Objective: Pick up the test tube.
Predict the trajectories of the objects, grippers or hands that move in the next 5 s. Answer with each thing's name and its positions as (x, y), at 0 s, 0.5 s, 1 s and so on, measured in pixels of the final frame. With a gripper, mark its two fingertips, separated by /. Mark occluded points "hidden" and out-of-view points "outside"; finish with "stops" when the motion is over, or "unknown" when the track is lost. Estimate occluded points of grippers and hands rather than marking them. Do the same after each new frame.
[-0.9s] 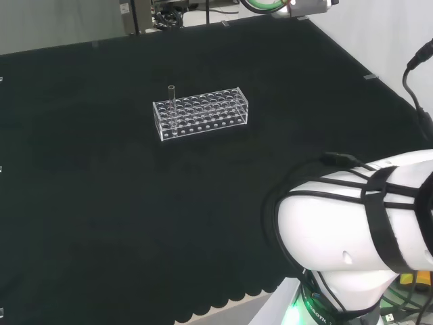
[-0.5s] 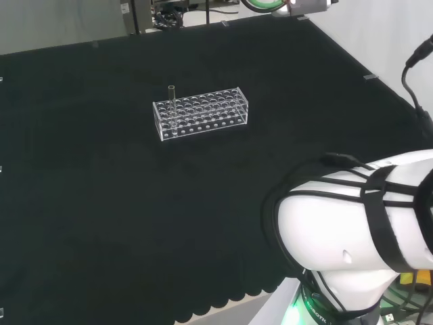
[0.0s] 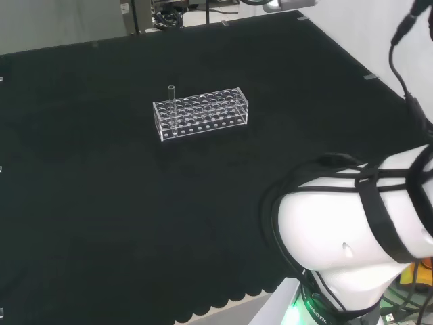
robot gripper: outside outside outside outside (170, 29)/(164, 16) (163, 49)/(159, 34) (162, 63)/(158, 47) (162, 77)/(158, 60) (164, 89)/(161, 71) (168, 99)/(165, 80) (168, 105)/(166, 87)

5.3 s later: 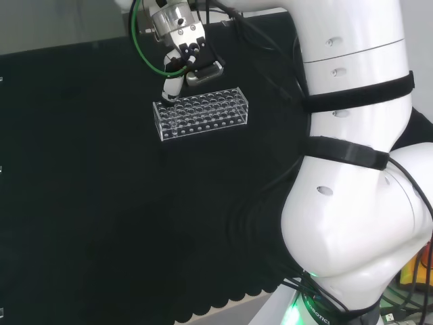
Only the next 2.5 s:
clear glass test tube: (173, 110) (173, 110) (173, 110) (173, 110) (172, 103) (171, 99)
robot gripper: (166, 106)/(164, 87) (168, 104)/(166, 86) (168, 102)/(166, 88) (170, 103)/(169, 95) (170, 95)/(170, 89) (170, 91)/(170, 85)

